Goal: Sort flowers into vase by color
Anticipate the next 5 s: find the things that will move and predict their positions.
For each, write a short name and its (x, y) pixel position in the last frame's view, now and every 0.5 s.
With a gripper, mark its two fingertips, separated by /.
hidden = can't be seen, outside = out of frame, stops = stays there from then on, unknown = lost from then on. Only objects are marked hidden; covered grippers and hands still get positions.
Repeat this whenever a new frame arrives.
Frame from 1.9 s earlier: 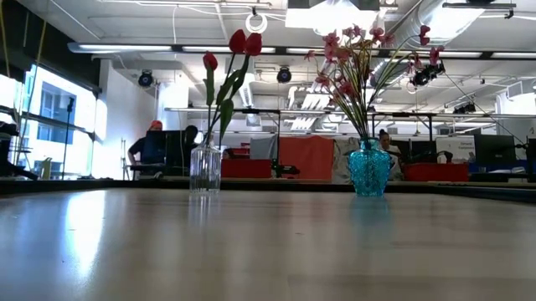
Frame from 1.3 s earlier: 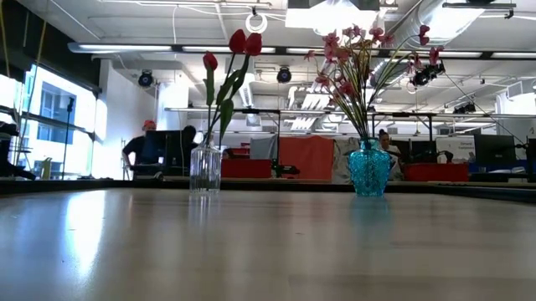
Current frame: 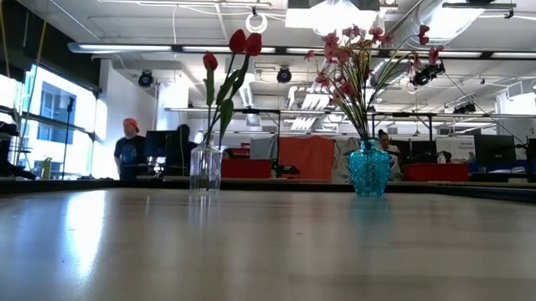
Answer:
pink blossom bunch: hidden hidden hidden (375, 0) (335, 0) (387, 0) (400, 2) (415, 11) (430, 21) (430, 22) (415, 32)
robot's left gripper: outside outside outside outside outside (186, 9)/outside (185, 27)/(186, 9) (188, 16)/outside (180, 3)/outside (176, 4)/outside (176, 10)/outside
robot's right gripper: outside outside outside outside outside outside outside (415, 40)/(415, 40) (413, 63)/(413, 63) (412, 56)/(412, 56) (408, 59)/(408, 59)

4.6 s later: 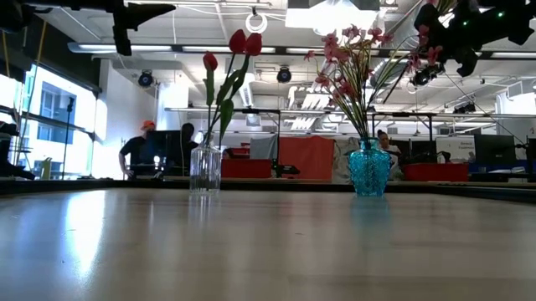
pink blossom bunch: (430, 23) (411, 34) (392, 45) (379, 54) (372, 58) (366, 63) (363, 66) (363, 69) (364, 90) (366, 93) (368, 96)
pink orchid bunch: (370, 95) (368, 95) (366, 95) (363, 96) (359, 96) (355, 97) (352, 97) (349, 98) stops
robot's right gripper: (412, 55)/(412, 55) (403, 58)/(403, 58) (382, 73)/(382, 73) (370, 77)/(370, 77) (374, 82)/(374, 82) (363, 85)/(363, 85) (364, 89)/(364, 89) (362, 86)/(363, 86) (366, 85)/(370, 91) (373, 97)/(378, 104) (383, 89)/(388, 95)

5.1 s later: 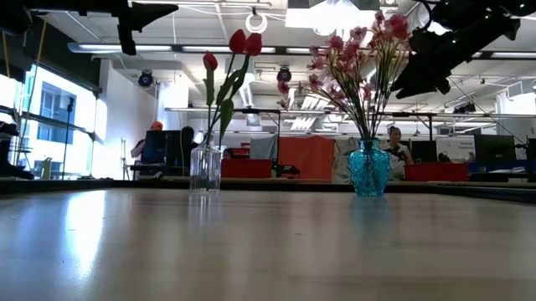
robot's left gripper: (179, 6)/outside (179, 5)/outside (180, 6)/outside outside (150, 2)/(150, 2) (140, 41)/(140, 41) (140, 59)/(140, 59) stops
robot's right gripper: (390, 90)/(395, 97) (409, 82)/(414, 90) (423, 51)/(423, 61) (396, 7)/(396, 7) outside (349, 6)/(349, 6) outside outside (432, 11)/(432, 11) (417, 56)/(417, 56) (415, 77)/(415, 77)

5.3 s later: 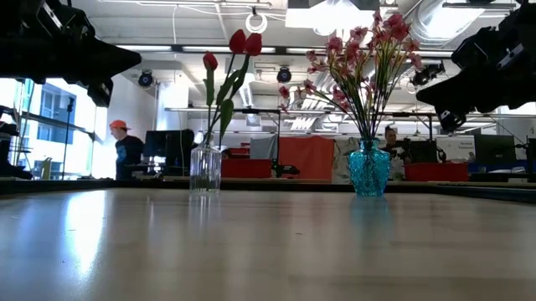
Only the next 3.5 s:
robot's right gripper: (418, 95)/(418, 95) (427, 61)/(427, 61) (427, 68)/(427, 68) stops

